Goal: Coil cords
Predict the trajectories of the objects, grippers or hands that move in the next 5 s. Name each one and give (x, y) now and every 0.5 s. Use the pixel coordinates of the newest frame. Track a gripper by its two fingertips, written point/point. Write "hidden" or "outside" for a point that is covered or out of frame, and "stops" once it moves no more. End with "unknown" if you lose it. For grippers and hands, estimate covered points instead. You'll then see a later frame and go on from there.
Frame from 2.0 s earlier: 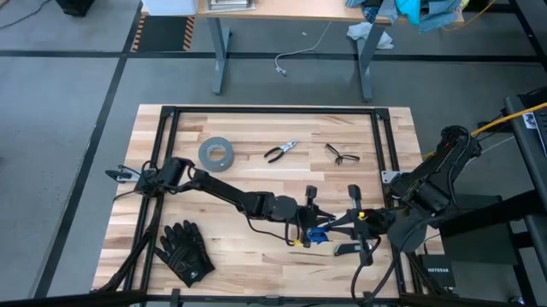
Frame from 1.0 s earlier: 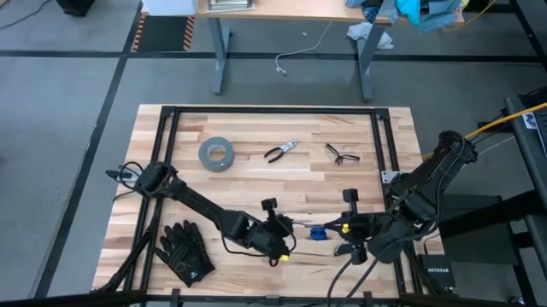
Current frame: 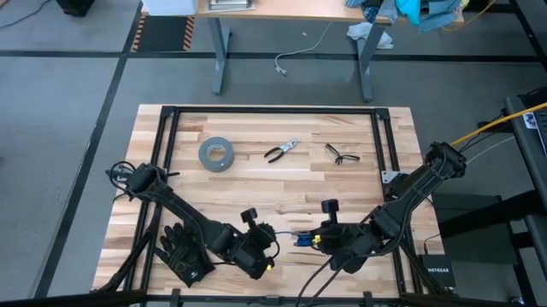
black spool: (304, 240) (298, 234) (293, 224) (288, 220) (286, 223) (286, 219) (286, 222) (288, 224) stops
blue cord: (298, 238) (294, 235) (290, 228) (287, 223) (286, 227) (285, 222) (285, 224) (287, 226) stops
robot's left gripper: (274, 231)/(274, 231) (276, 237)/(276, 237) (287, 238)/(287, 238) (298, 230)/(298, 230) (302, 229)/(302, 230) (302, 223)/(302, 223) (301, 224)/(302, 225) (302, 224)/(302, 225) stops
robot's right gripper: (311, 231)/(311, 231) (305, 226)/(305, 226) (300, 218)/(300, 218) (296, 215)/(296, 215) (294, 219)/(294, 219) (294, 217)/(294, 217) (296, 221)/(296, 221) (298, 224)/(298, 224) stops

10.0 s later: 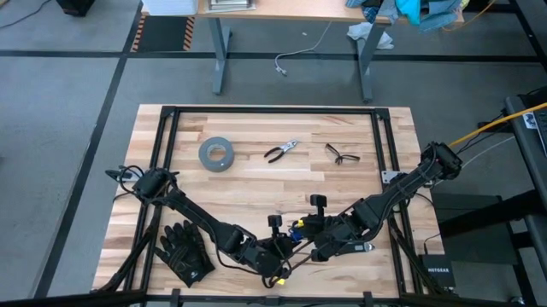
black spool: (297, 232) (298, 233) (297, 232) (283, 231) (277, 227) (273, 217) (270, 195) stops
blue cord: (296, 235) (297, 235) (297, 235) hidden hidden hidden (272, 202) (275, 200) stops
robot's left gripper: (301, 236)/(301, 236) (304, 236)/(304, 236) (304, 233)/(304, 233) (291, 231)/(291, 231) (285, 229)/(285, 229) (286, 228)/(287, 229) (286, 229)/(286, 229) (285, 230)/(285, 231) (285, 229)/(285, 229) stops
robot's right gripper: (300, 231)/(300, 231) (301, 232)/(301, 232) (301, 232)/(301, 232) (292, 228)/(292, 228) (289, 227)/(289, 225) (289, 229)/(290, 222) (293, 228)/(293, 221) (332, 232)/(331, 224) (319, 233)/(319, 225) (298, 230)/(299, 222) (285, 235)/(286, 222)

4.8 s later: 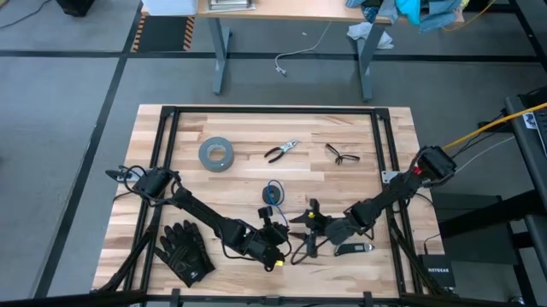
robot's left gripper: (288, 227)/(288, 227) (288, 227)/(288, 227) (288, 227)/(288, 228) (285, 231)/(286, 237) (267, 239)/(269, 249) (252, 189)/(258, 197) (262, 180)/(264, 189) (258, 187)/(260, 196) (262, 184)/(264, 191) (256, 185)/(259, 190) (262, 191)/(264, 196)
robot's right gripper: (289, 233)/(290, 223) (283, 234)/(284, 224) (284, 231)/(284, 230) (285, 233)/(285, 232) (286, 233)/(286, 233) (285, 233)/(285, 232) (292, 237)/(292, 237) stops

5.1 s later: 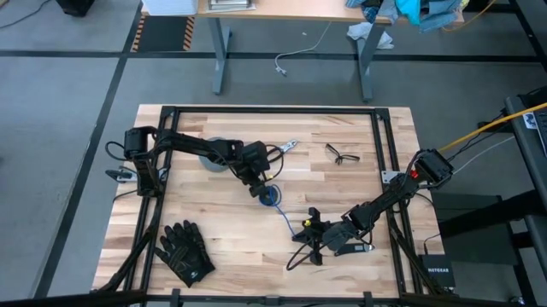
black spool: (268, 196) (268, 196) (269, 196) (270, 198) (268, 201) (250, 203) (237, 210) (236, 230) (246, 238) (258, 246) (268, 258)
blue cord: (274, 203) (275, 203) (275, 203) (276, 205) (278, 209) (276, 216) (276, 223) (280, 233) (283, 250) (286, 266) (288, 276)
robot's left gripper: (262, 190)/(264, 195) (263, 184)/(266, 190) (265, 188)/(268, 193) (269, 191)/(270, 192) (271, 203)/(271, 203) (255, 200)/(255, 200) (240, 212)/(240, 212) (234, 236)/(234, 236) (245, 245)/(245, 245) (256, 258)/(256, 258) (260, 270)/(260, 270)
robot's right gripper: (293, 238)/(293, 238) (293, 238)/(293, 238) (293, 238)/(293, 238) (293, 238)/(293, 238) (293, 238)/(293, 237) (296, 239)/(296, 239) (310, 244)/(310, 243) (326, 246)/(326, 246) (322, 276)/(322, 275) (311, 303)/(311, 303) outside

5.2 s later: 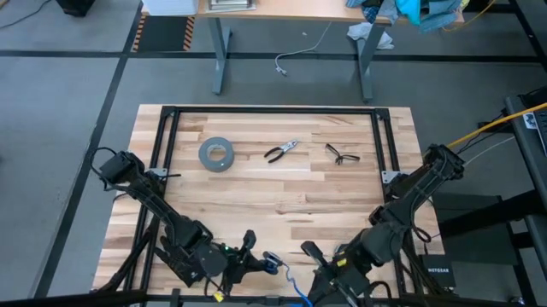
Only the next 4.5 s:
black spool: (272, 263) (268, 260) (255, 240) (250, 235) (251, 236) (251, 236) (252, 244) (260, 255) (268, 269) (268, 274)
blue cord: (289, 280) (284, 272) (279, 255) (273, 254) (271, 254) (272, 255) (271, 257) (269, 261) (266, 270) (265, 275)
robot's left gripper: (264, 269)/(264, 269) (264, 268)/(264, 268) (250, 246)/(250, 246) (248, 240)/(248, 240) (247, 240)/(247, 240) (248, 241)/(248, 241) (247, 247)/(247, 247) (256, 259)/(256, 259) (263, 274)/(263, 274) (261, 284)/(261, 284)
robot's right gripper: outside (293, 294)/(292, 293) (314, 278)/(313, 274) (291, 281)/(289, 264) (281, 269)/(281, 257) (284, 263)/(284, 259) (286, 264)/(286, 263) (275, 264)/(275, 264) (268, 256)/(268, 255) (268, 257)/(268, 257)

